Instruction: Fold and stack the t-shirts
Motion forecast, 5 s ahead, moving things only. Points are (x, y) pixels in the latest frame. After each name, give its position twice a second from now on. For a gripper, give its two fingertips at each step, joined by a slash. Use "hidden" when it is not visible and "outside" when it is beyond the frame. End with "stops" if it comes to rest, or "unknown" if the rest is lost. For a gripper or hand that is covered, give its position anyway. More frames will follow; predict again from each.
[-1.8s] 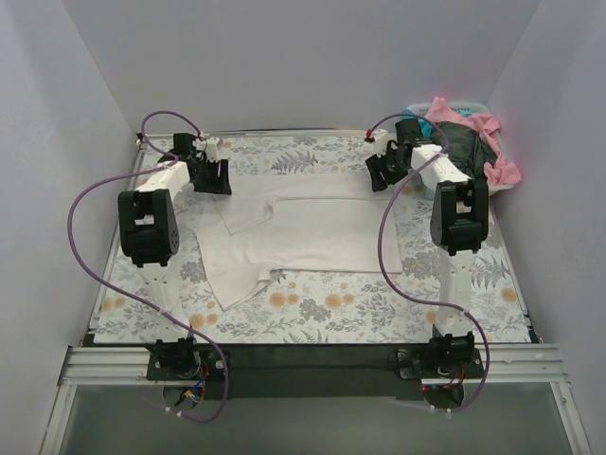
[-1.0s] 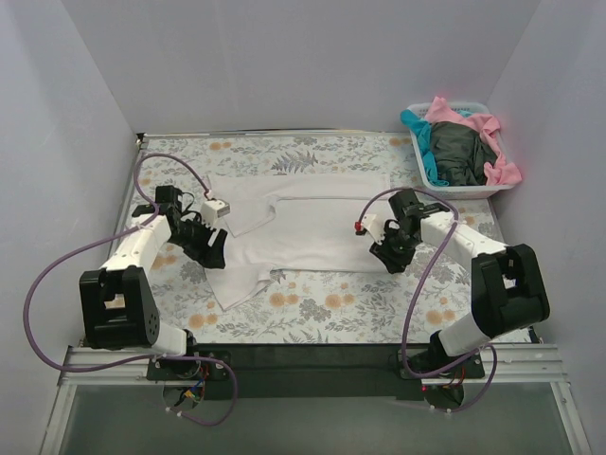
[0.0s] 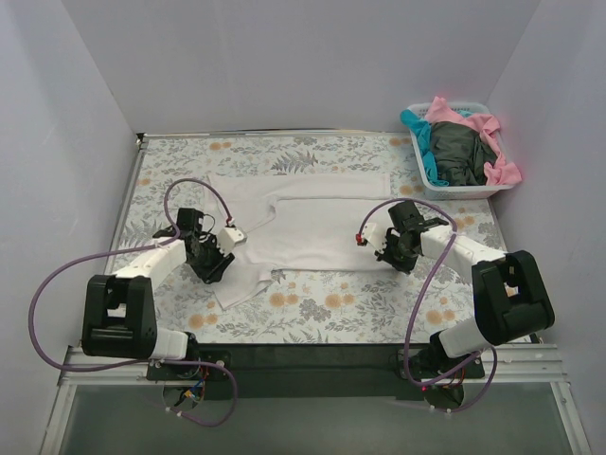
white t-shirt: (294, 228) (296, 228) (298, 224) (299, 216) stops
robot's left gripper: (215, 272)/(221, 280) (214, 285)/(215, 288) (215, 258)/(217, 260) (217, 226)/(219, 227) (219, 223)/(221, 224) (218, 223)/(220, 224) (218, 221)/(221, 223) (221, 216)/(230, 223) (223, 240)/(233, 249) (225, 248)/(228, 251) (228, 221)/(230, 223)
robot's right gripper: (399, 269)/(399, 267) (401, 264)/(402, 263) (406, 248)/(406, 247) (404, 223)/(404, 221) (399, 218)/(399, 217) (397, 213)/(398, 212) (398, 212)/(398, 211) (392, 207)/(402, 194) (388, 213)/(397, 203) (388, 217)/(397, 207) (388, 217)/(397, 208)

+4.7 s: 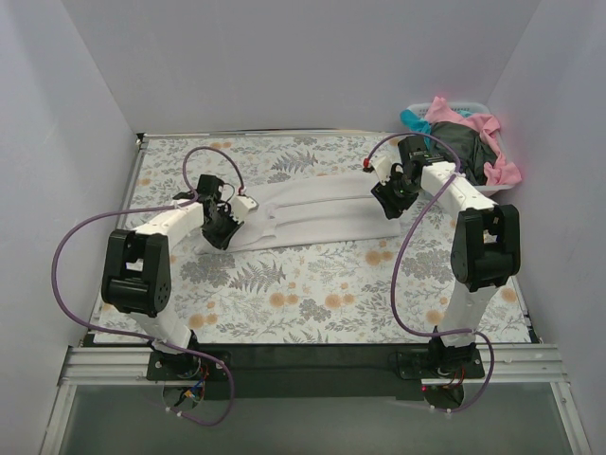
white t-shirt: (299, 214) (299, 214) (299, 214) (298, 214) (296, 217) (295, 225) (296, 236) (295, 234) (294, 233) (293, 231) (292, 220)
robot's left gripper: (226, 246)/(228, 248) (230, 199)/(232, 200) (220, 186)/(230, 190) (231, 197)/(238, 200) (257, 207)/(266, 209) (226, 189)/(238, 190) (226, 226)/(234, 226) (234, 205)/(241, 205) (254, 186)/(265, 188) (263, 211)/(270, 212) (268, 191)/(278, 193)
robot's right gripper: (388, 217)/(397, 207) (389, 218)/(397, 209) (389, 218)/(396, 210) (385, 222)/(389, 218) (379, 225)/(381, 222) (361, 279)/(362, 275) (368, 233)/(370, 230) (360, 271)/(361, 270) (340, 273)/(341, 270) (335, 274)/(336, 272) (324, 260)/(327, 255)

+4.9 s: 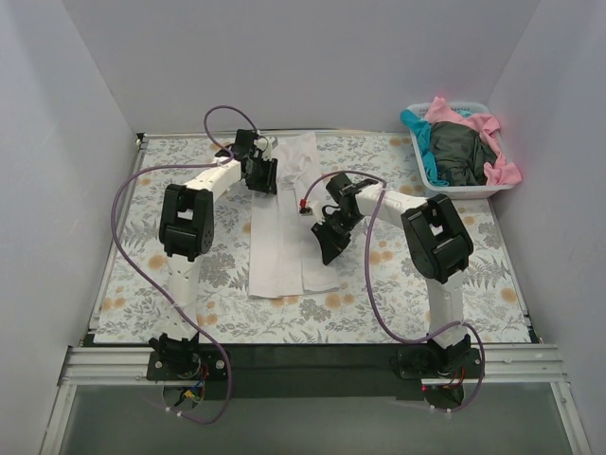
white t-shirt: (292, 221) (293, 218) (293, 218) (293, 218) (291, 221) (290, 218) (291, 206) (290, 202) (290, 197) stops
robot's left gripper: (268, 192)/(277, 193) (245, 198)/(259, 207) (255, 287)/(258, 306) (262, 289)/(263, 303) (262, 293)/(262, 297) (261, 290)/(261, 293) (262, 242)/(263, 244) (258, 220)/(259, 222) (256, 207)/(258, 209) (254, 204)/(256, 207) (252, 190)/(260, 203)
robot's right gripper: (325, 263)/(327, 261) (334, 260)/(336, 250) (345, 297)/(342, 286) (338, 292)/(336, 284) (331, 286)/(331, 284) (335, 282)/(335, 280) (333, 243)/(333, 242) (329, 214)/(328, 212) (324, 196)/(324, 194) (321, 194)/(321, 188) (327, 180)/(330, 171)

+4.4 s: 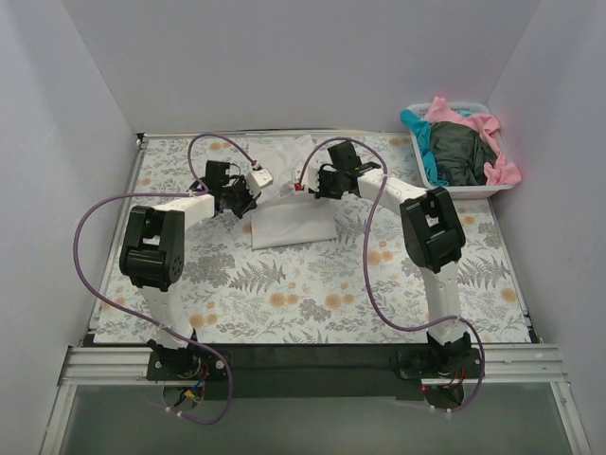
white t-shirt: (290, 193) (290, 193) (290, 193) (293, 210) (295, 222) (295, 222) (295, 227) (293, 236) (292, 245) (294, 246) (293, 228)
robot's left gripper: (255, 204)/(256, 207) (251, 190)/(259, 202) (261, 225)/(267, 233) (258, 249)/(264, 258) (250, 261)/(256, 278) (252, 265)/(255, 283) (256, 268)/(258, 277) (254, 278)/(254, 282) (251, 279)/(251, 282) (251, 251)/(251, 254) (253, 203)/(254, 206)
robot's right gripper: (321, 193)/(321, 190) (327, 181)/(330, 172) (323, 212)/(325, 208) (329, 245)/(330, 242) (341, 268)/(342, 257) (338, 281)/(337, 269) (332, 272)/(332, 269) (335, 282)/(335, 280) (338, 280)/(338, 278) (341, 247)/(341, 245) (333, 205)/(333, 203)

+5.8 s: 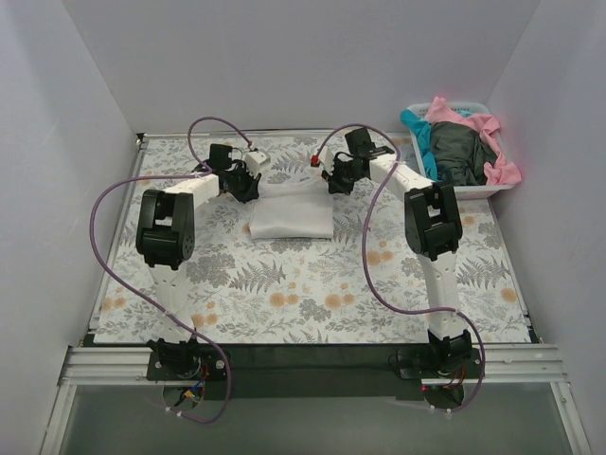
white t-shirt: (293, 211) (300, 255) (295, 260) (294, 258) (293, 255) (292, 252) (291, 248) (292, 242) (293, 236) (291, 235) (289, 234)
robot's left gripper: (256, 195)/(259, 197) (262, 235)/(263, 238) (250, 242)/(252, 245) (246, 234)/(247, 236) (246, 231)/(248, 233) (243, 218)/(251, 225) (254, 202)/(260, 206) (266, 230)/(272, 228) (262, 213)/(267, 210) (281, 265)/(286, 259) (261, 261)/(265, 253)
robot's right gripper: (330, 192)/(331, 191) (339, 234)/(339, 233) (332, 234)/(333, 233) (333, 224)/(333, 222) (324, 222)/(325, 221) (324, 221)/(326, 215) (331, 191)/(333, 185) (315, 227)/(317, 226) (317, 208)/(322, 204) (318, 249)/(321, 247) (319, 253)/(323, 252)

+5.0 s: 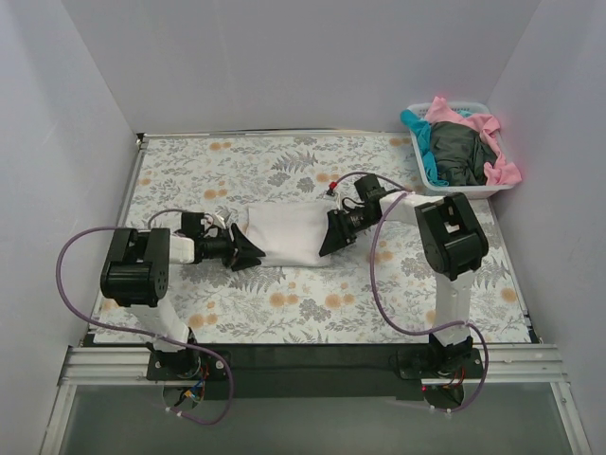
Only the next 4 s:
white t-shirt: (289, 234) (286, 239) (265, 229) (232, 209) (195, 176) (182, 158) (176, 156) stops
robot's left gripper: (261, 261)/(265, 253) (287, 209)/(316, 212) (274, 244)/(306, 251) (210, 222)/(242, 223) (183, 188)/(212, 192) (165, 166)/(194, 171) (161, 161)/(190, 168) (145, 121)/(179, 127) (195, 200)/(229, 201)
robot's right gripper: (319, 253)/(323, 252) (353, 215)/(364, 206) (370, 228)/(388, 215) (379, 226)/(398, 214) (380, 229)/(399, 216) (384, 235)/(403, 223) (384, 235)/(403, 222) (385, 221)/(405, 207) (396, 225)/(420, 208)

